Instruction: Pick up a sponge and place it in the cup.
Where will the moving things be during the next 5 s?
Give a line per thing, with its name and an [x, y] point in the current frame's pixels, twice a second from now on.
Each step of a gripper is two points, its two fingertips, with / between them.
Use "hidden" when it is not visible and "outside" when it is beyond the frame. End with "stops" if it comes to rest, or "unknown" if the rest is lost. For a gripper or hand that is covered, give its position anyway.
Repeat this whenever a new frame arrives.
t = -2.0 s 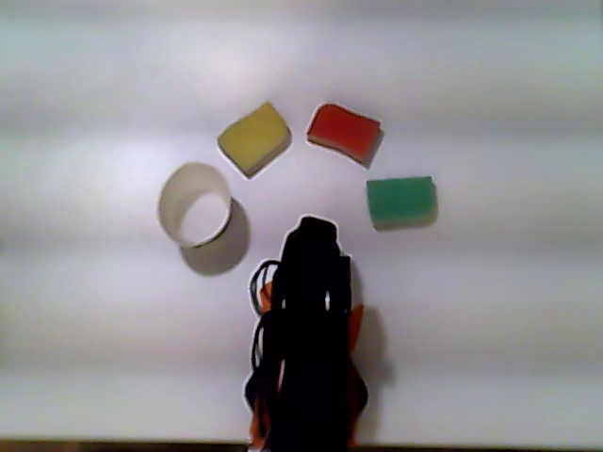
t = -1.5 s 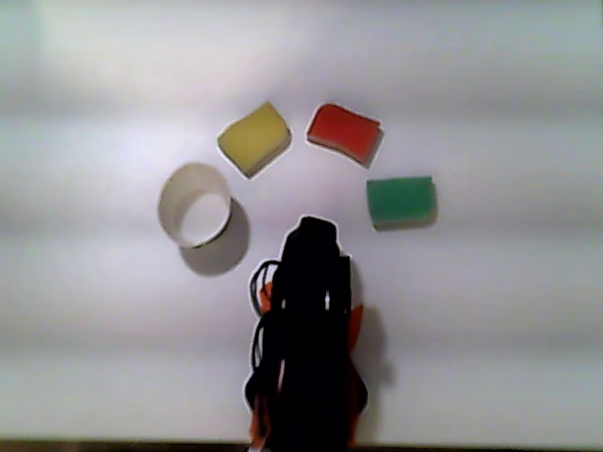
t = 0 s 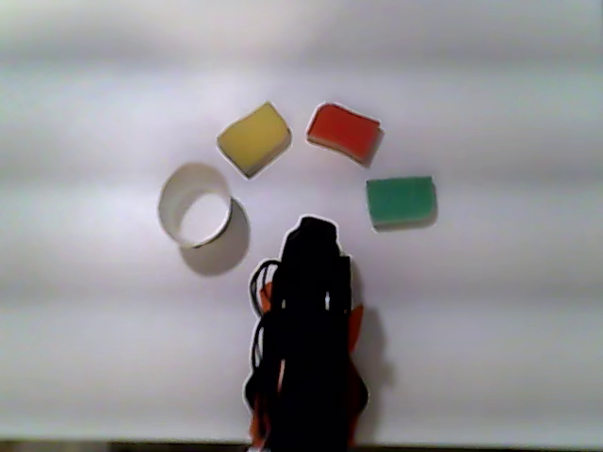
black robot gripper: [309, 218]/[310, 224] [315, 218]/[315, 223] [321, 217]/[320, 222] [317, 192]/[317, 198] [310, 193]/[310, 200] [335, 152]/[333, 168] [350, 127]/[343, 184] [354, 120]/[347, 190] [338, 111]/[334, 168] [315, 103]/[313, 139] [259, 133]/[265, 163]

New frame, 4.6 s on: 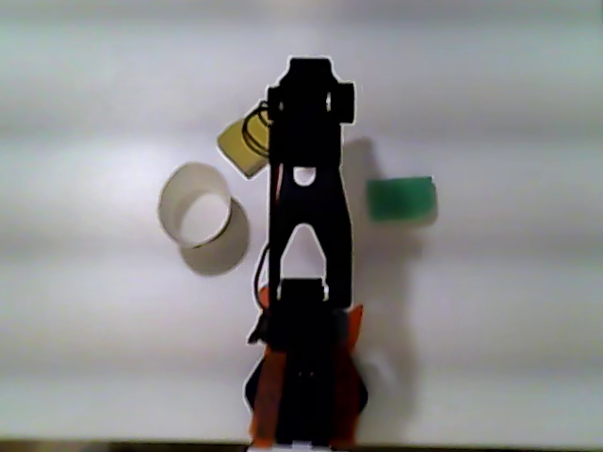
black robot gripper: [310, 102]/[309, 134] [247, 140]/[254, 170] [184, 179]/[199, 207] [186, 173]/[204, 212] [227, 158]/[244, 203] [295, 174]/[299, 195] [308, 209]/[309, 216] [308, 215]/[309, 221] stops

